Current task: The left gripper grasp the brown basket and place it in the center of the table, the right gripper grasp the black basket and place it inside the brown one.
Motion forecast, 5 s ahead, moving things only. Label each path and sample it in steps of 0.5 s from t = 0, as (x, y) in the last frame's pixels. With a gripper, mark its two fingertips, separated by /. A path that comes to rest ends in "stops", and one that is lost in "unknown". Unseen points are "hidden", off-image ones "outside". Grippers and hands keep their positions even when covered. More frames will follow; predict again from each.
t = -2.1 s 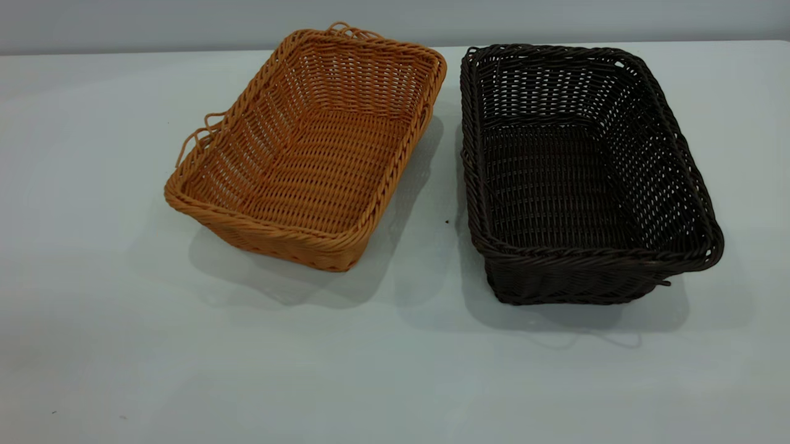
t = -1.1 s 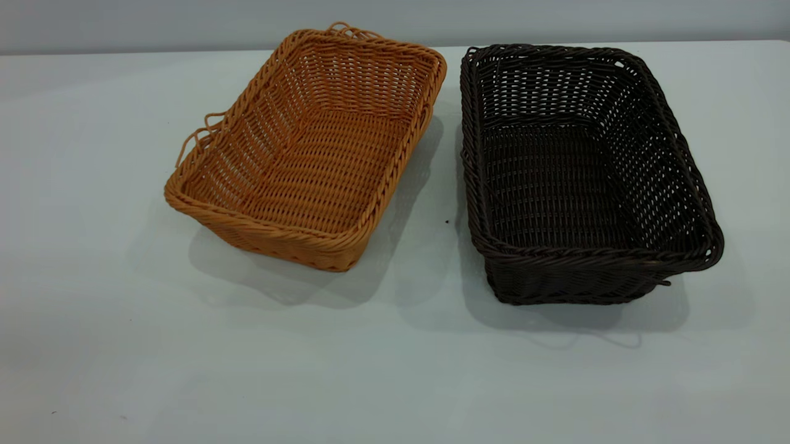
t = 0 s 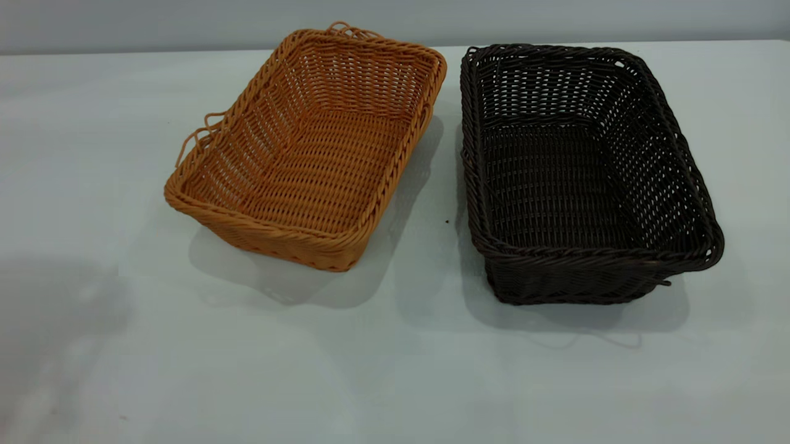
brown wicker basket: (309, 150) (309, 150) (309, 150) (313, 140) (284, 80) (260, 61) (243, 59) (283, 110) (341, 177) (372, 207) (374, 205)
black wicker basket: (580, 174) (580, 174) (580, 174) (580, 174) (580, 174) (606, 137) (641, 88) (658, 66) (671, 51) (639, 54) (491, 86)
robot's left gripper: outside (128, 58)/(183, 65) (228, 108)/(269, 117) (273, 118)/(279, 120) (239, 15)/(245, 17) outside outside (341, 82)/(342, 88) (417, 143)/(415, 159) (383, 56)/(406, 84) outside
robot's right gripper: outside outside outside (627, 217)/(692, 267) (551, 237)/(596, 296) (563, 245)/(600, 287) (697, 213)/(704, 219) outside outside outside (621, 92)/(628, 98)

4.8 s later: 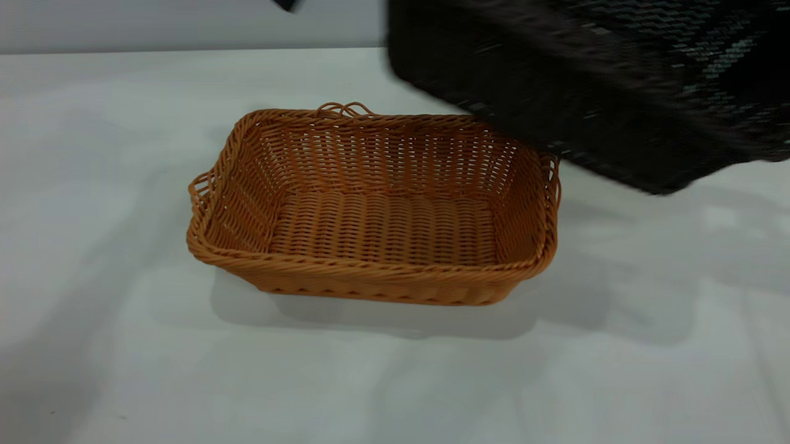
black wicker basket: (602, 64) (380, 109) (379, 134) (377, 159) (377, 168) stops
robot's left gripper: outside/(290, 3) outside outside outside outside outside stops
robot's right gripper: (717, 89)/(723, 96) (541, 118)/(549, 122) (520, 163)/(528, 167) (502, 147)/(542, 168) outside outside outside outside outside stops

